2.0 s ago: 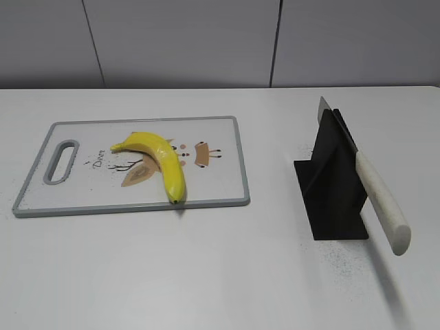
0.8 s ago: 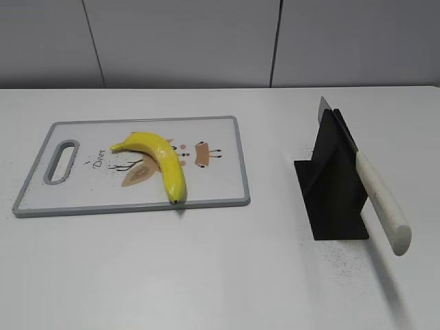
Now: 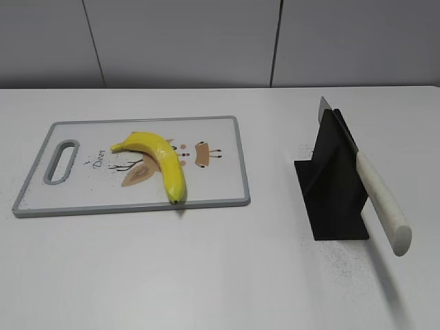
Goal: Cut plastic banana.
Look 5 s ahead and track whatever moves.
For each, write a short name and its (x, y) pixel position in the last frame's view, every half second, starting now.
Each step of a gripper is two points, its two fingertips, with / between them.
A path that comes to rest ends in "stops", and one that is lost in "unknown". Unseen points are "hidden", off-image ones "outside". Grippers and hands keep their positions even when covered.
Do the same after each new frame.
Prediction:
white-handled knife: (362, 172) (362, 172) (362, 172) (362, 172) (363, 171) (374, 145) (369, 104) (316, 87) (264, 69) (209, 71) (195, 86)
robot's left gripper: outside outside outside outside outside outside outside outside outside (27, 26)/(38, 59) (114, 72)/(110, 103)
robot's right gripper: outside outside (366, 189)/(412, 188) (345, 219)/(386, 221) (359, 220)/(375, 222) (374, 191)/(392, 193) (385, 130)/(402, 130) (364, 98)/(375, 91) (318, 78)/(323, 70) (267, 92)/(268, 83) (259, 95)/(256, 85)

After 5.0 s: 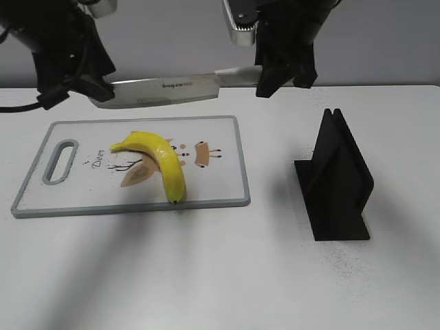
white-handled knife: (195, 86) (184, 92) (183, 100) (182, 108) (180, 95) (179, 87) (196, 54) (224, 8) (263, 10) (335, 41) (375, 107)
robot's left gripper: (114, 72)/(110, 103) (122, 101)/(122, 101) (139, 161)/(139, 161) (137, 159)/(137, 159) (128, 116)/(128, 116) (143, 95)/(142, 128) (104, 13)/(124, 46) outside/(33, 53) outside outside outside
robot's right gripper: (259, 95)/(256, 85) (243, 105)/(241, 96) (241, 146)/(240, 138) (241, 147)/(239, 140) (237, 99)/(236, 91) (237, 96)/(236, 88) (236, 76)/(237, 67) (242, 39)/(252, 36) (270, 43)/(283, 43) (340, 80)/(357, 80) (380, 151)/(399, 151)

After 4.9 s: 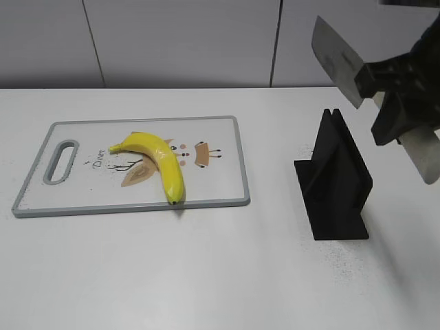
white-handled knife: (375, 97) (376, 139) (378, 127) (371, 134) (364, 154) (360, 160) stops
robot's right gripper: (377, 137)/(395, 138) (375, 181)/(393, 183) (380, 170)/(398, 172) (372, 174)/(389, 175) (366, 191)/(382, 191) (346, 197)/(392, 199) (353, 138)/(411, 138) outside outside outside outside

